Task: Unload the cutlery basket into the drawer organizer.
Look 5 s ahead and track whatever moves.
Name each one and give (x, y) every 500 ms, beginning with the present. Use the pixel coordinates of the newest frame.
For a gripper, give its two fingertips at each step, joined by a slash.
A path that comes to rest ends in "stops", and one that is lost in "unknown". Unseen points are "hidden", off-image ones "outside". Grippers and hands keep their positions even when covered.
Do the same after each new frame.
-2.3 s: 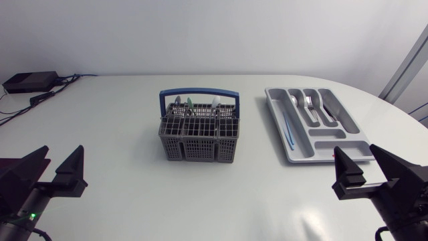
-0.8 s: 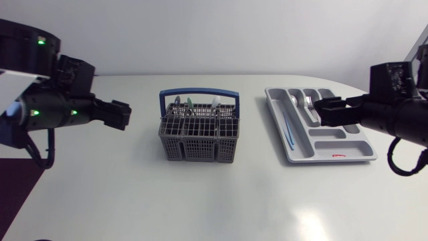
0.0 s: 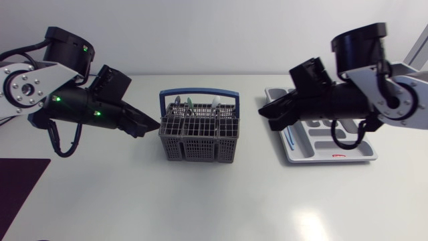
gray cutlery basket with blue handle: (199, 130) (199, 130) (199, 130) (199, 132) (197, 139) (195, 145) (193, 148) (193, 148) (192, 148) (190, 144) (190, 142)
white plastic spoon: (215, 113) (215, 113) (215, 113) (215, 113) hidden hidden hidden hidden (211, 147) (207, 147) (190, 152)
green plastic spoon: (191, 114) (191, 114) (191, 114) (193, 116) (196, 121) (200, 126) (203, 128) (205, 129) (207, 129) (209, 128) (205, 136)
round metal spoon: (232, 120) (232, 120) (232, 120) (229, 127) (222, 143) (214, 160) (210, 166) (209, 167) (208, 167) (198, 167) (170, 160)
dark metal utensil: (177, 113) (177, 113) (177, 113) (181, 114) (190, 115) (198, 117) (203, 118) (205, 119) (207, 119) (211, 120) (218, 135)
robot's left gripper: (154, 128)/(161, 132) (161, 135)/(165, 138) (160, 138)/(164, 142) (166, 170)/(168, 175) (160, 157)/(163, 161) (161, 142)/(164, 145) (148, 129)/(151, 132) (156, 165)/(158, 171) (169, 198)/(169, 205) (165, 177)/(166, 183) (151, 159)/(153, 164)
robot's right gripper: (257, 114)/(262, 110) (229, 127)/(229, 127) (247, 83)/(248, 82) (241, 91)/(242, 91) (233, 95)/(233, 95) (213, 124)/(213, 124) (224, 117)/(224, 117) (241, 102)/(241, 102) (217, 102)/(217, 102) (204, 106)/(205, 105) (222, 123)/(222, 123)

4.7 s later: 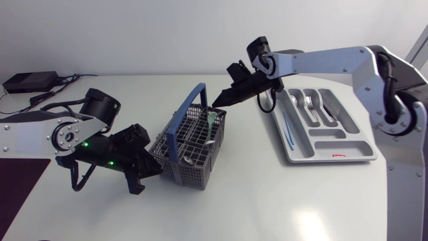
white plastic spoon: (204, 147) (181, 155) (180, 152) (179, 150) (178, 148) (178, 147) (178, 146) (178, 146) (178, 146) (178, 146) (175, 144)
green plastic spoon: (210, 128) (202, 142) (201, 142) (200, 141) stops
round metal spoon: (191, 166) (156, 155) (156, 151) (155, 147) (155, 145) stops
dark metal utensil: (214, 120) (221, 145) (220, 146) (220, 148) stops
robot's left gripper: (160, 172)/(162, 177) (151, 147)/(153, 150) (140, 124)/(143, 128) (144, 158)/(146, 164) (155, 166)/(157, 171) (154, 158)/(157, 163) (146, 140)/(153, 161) (161, 134)/(161, 160) (172, 130)/(169, 152) (173, 138)/(171, 144) (172, 139)/(172, 141)
robot's right gripper: (211, 109)/(211, 109) (227, 134)/(227, 134) (239, 129)/(239, 129) (240, 148)/(240, 148) (228, 161)/(228, 161) (227, 157)/(227, 157) (238, 167)/(245, 158) (236, 175)/(246, 160) (238, 182)/(249, 165) (241, 186)/(252, 170) (241, 187)/(253, 170)

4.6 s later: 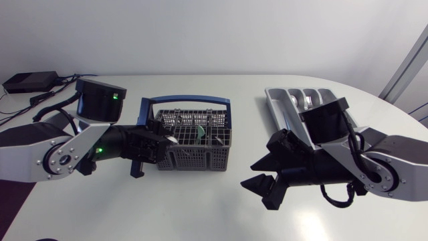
white plastic spoon: (178, 146) (174, 143) (170, 140) (164, 142) (166, 144) (167, 140) (184, 133) (214, 126) (243, 120) (241, 125) (244, 126)
green plastic spoon: (199, 139) (198, 139) (197, 140) (192, 143) (197, 145) (201, 145) stops
round metal spoon: (156, 143) (155, 143) (155, 144) hidden (154, 154) stops
robot's left gripper: (173, 138)/(172, 144) (172, 138)/(171, 140) (163, 135)/(162, 136) (150, 133)/(150, 135) (159, 136)/(158, 138) (157, 134)/(157, 135) (152, 107)/(152, 108) (204, 106)/(204, 107) (222, 114)/(223, 115) (227, 117)/(228, 119) (231, 123)/(232, 124)
robot's right gripper: (241, 186)/(252, 169) (241, 187)/(253, 170) (241, 187)/(253, 171) (241, 185)/(253, 167) (243, 192)/(254, 173) (244, 194)/(255, 175) (245, 193)/(257, 173) (263, 155)/(282, 135) (245, 144)/(264, 122) (242, 135)/(250, 126) (245, 130)/(250, 125)

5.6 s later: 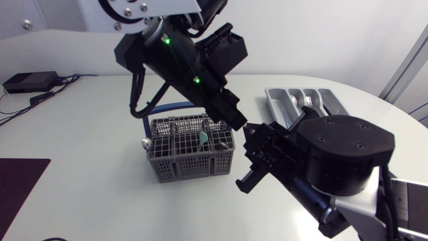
white plastic spoon: (245, 126) (260, 139) (320, 145) (338, 135) (343, 137) (338, 151) (334, 151) stops
robot's left gripper: (230, 122)/(234, 125) (213, 91)/(237, 113) (189, 78)/(206, 108) (188, 97)/(195, 132) (190, 102)/(192, 138) (196, 116)/(190, 152) (204, 122)/(195, 158) (206, 129)/(194, 160) (211, 122)/(200, 143) (208, 133)/(200, 146) (206, 136)/(204, 139)
robot's right gripper: (246, 128)/(247, 127) (258, 139)/(259, 138) (314, 148)/(315, 147) (334, 139)/(334, 137) (340, 140)/(340, 139) (336, 153)/(335, 152) (335, 159)/(331, 145) (331, 172)/(330, 144) (323, 194)/(323, 164) (322, 195)/(322, 165) (320, 199)/(321, 169)

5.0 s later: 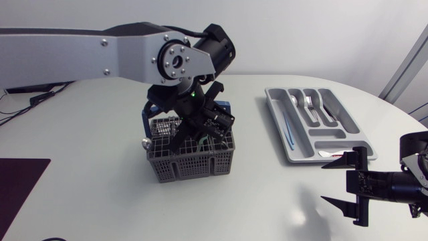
green plastic spoon: (201, 145) (201, 145) (201, 145) (201, 145) (201, 145) (201, 142) (200, 139) (197, 131) (198, 110) (229, 99) (259, 107)
robot's left gripper: (206, 136)/(204, 139) (202, 132)/(200, 134) (204, 128)/(198, 136) (207, 132)/(200, 142) (202, 141)/(200, 143) (202, 141)/(201, 141) (202, 133)/(202, 133) (194, 123)/(193, 123) (189, 106)/(189, 106) (222, 86)/(222, 86) (253, 102)/(254, 102)
robot's right gripper: (320, 199)/(321, 169) (318, 201)/(320, 171) (316, 206)/(317, 176) (316, 205)/(317, 175) (316, 205)/(318, 175) (317, 204)/(320, 175) (317, 206)/(320, 177) (317, 204)/(321, 174) (313, 196)/(321, 165) (300, 182)/(320, 150) (280, 151)/(301, 127)

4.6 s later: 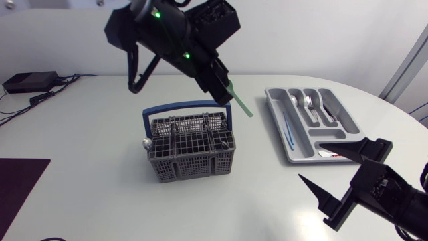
green plastic spoon: (237, 98) (265, 109) (277, 114) (279, 117) (285, 121) (310, 136) (330, 143) (341, 140) (342, 146) (338, 149) (335, 148)
robot's left gripper: (226, 91)/(226, 91) (259, 106)/(259, 106) (269, 109)/(269, 110) (268, 114)/(268, 114) (267, 114)/(271, 116) (240, 73)/(269, 86) (221, 93)/(224, 126) (218, 114)/(210, 146) (221, 116)/(209, 147) (221, 125)/(207, 152) (226, 141)/(213, 167)
robot's right gripper: (297, 177)/(319, 146) (279, 144)/(298, 122) (272, 126)/(287, 112) (274, 121)/(277, 118) (275, 121)/(276, 119) (292, 132)/(294, 130) (320, 156)/(321, 154) (334, 144)/(334, 142) (341, 153)/(340, 152) (335, 156)/(333, 148) (339, 158)/(336, 135)

